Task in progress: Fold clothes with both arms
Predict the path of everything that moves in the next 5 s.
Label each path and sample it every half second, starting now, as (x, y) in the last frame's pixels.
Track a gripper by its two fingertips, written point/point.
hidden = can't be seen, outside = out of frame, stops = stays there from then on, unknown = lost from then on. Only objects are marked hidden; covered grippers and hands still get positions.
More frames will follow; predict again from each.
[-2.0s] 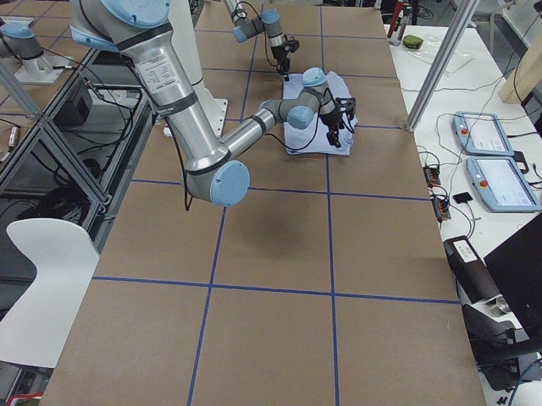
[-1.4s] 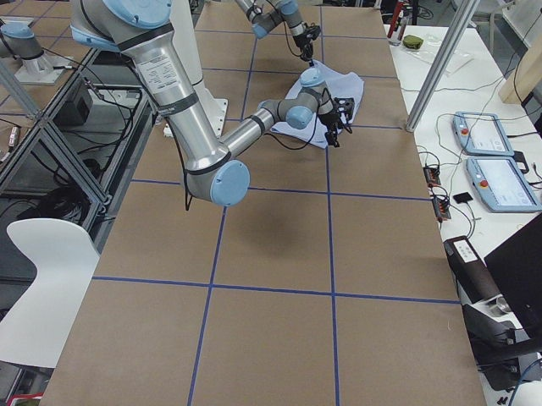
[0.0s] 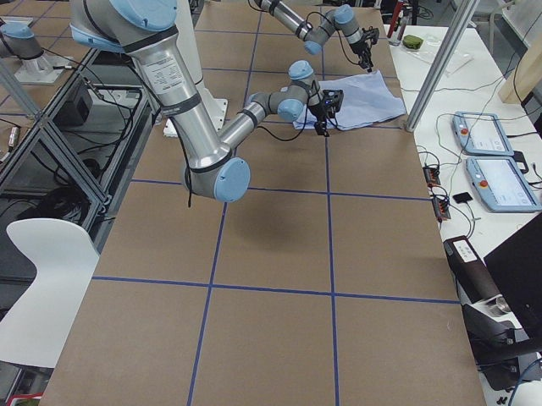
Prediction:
robot's left gripper: (365, 63)/(363, 69) (356, 53)/(352, 63) (355, 53)/(351, 62) (355, 53)/(351, 62) (355, 53)/(350, 62) (355, 53)/(351, 62) (355, 53)/(351, 62) (354, 52)/(350, 62) (340, 48)/(336, 55) (307, 69)/(307, 72) (290, 86)/(292, 87)
robot's right gripper: (328, 116)/(323, 132) (311, 107)/(300, 121) (303, 110)/(291, 121) (303, 116)/(293, 125) (303, 118)/(294, 127) (303, 120)/(296, 126) (301, 123)/(300, 123) (303, 117)/(302, 117) stops

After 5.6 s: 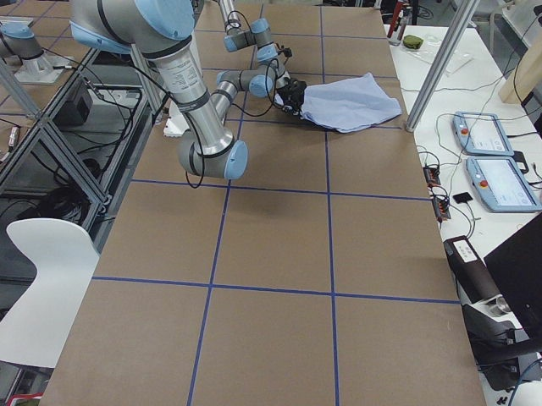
light blue shirt: (346, 103) (346, 103) (346, 103) (333, 106) (315, 110) (298, 114) (300, 119) (304, 121) (307, 121) stops
robot's left gripper: (281, 92)/(283, 94) (280, 95)/(283, 97) (281, 96)/(281, 96) (277, 87)/(277, 87) (269, 70)/(269, 70) (259, 55)/(259, 55) (275, 65)/(275, 65) (302, 74)/(302, 74) (320, 83)/(320, 83) (327, 94)/(327, 94) (329, 95)/(329, 96)
robot's right gripper: (301, 116)/(301, 116) (301, 116)/(301, 116) (301, 117)/(301, 117) (289, 113)/(289, 114) (263, 95)/(262, 95) (261, 89)/(261, 90) (279, 95)/(279, 95) (303, 106)/(303, 106) (320, 119)/(320, 120) (324, 123)/(324, 123) (327, 121)/(325, 124)

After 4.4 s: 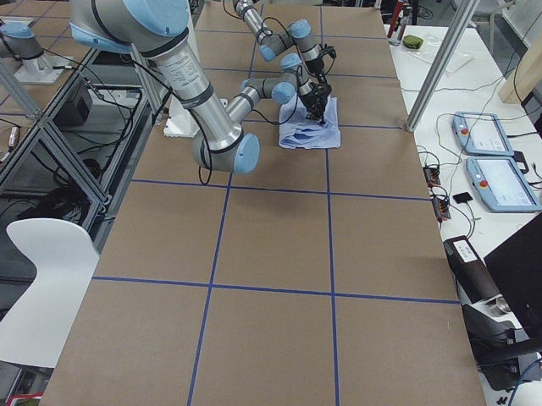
robot's left gripper: (326, 93)/(326, 93) (328, 96)/(328, 96) (331, 84)/(331, 90) (333, 69)/(330, 76) (330, 64)/(327, 71) (327, 61)/(324, 67) (324, 60)/(320, 66) (321, 39)/(314, 47) (328, 0)/(320, 11) outside outside
robot's right gripper: (324, 123)/(323, 124) (326, 122)/(325, 123) (330, 110)/(324, 122) (320, 108)/(315, 121) (331, 115)/(327, 127) (342, 119)/(338, 130) (347, 108)/(344, 121) (335, 116)/(337, 130) (323, 171)/(333, 191) (280, 238)/(286, 267) (272, 262)/(276, 292)

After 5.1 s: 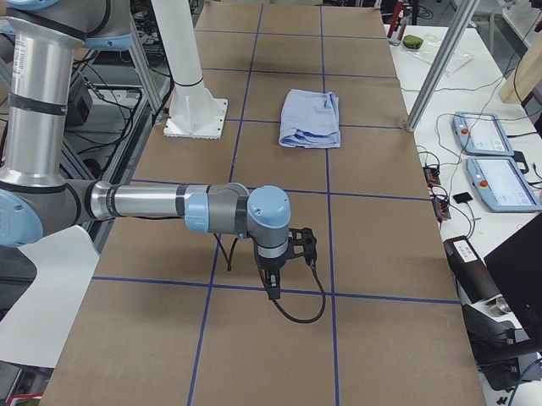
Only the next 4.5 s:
robot's right gripper: (269, 264)/(272, 295) (264, 265)/(266, 295) (259, 268)/(263, 296) (252, 267)/(254, 297) stops

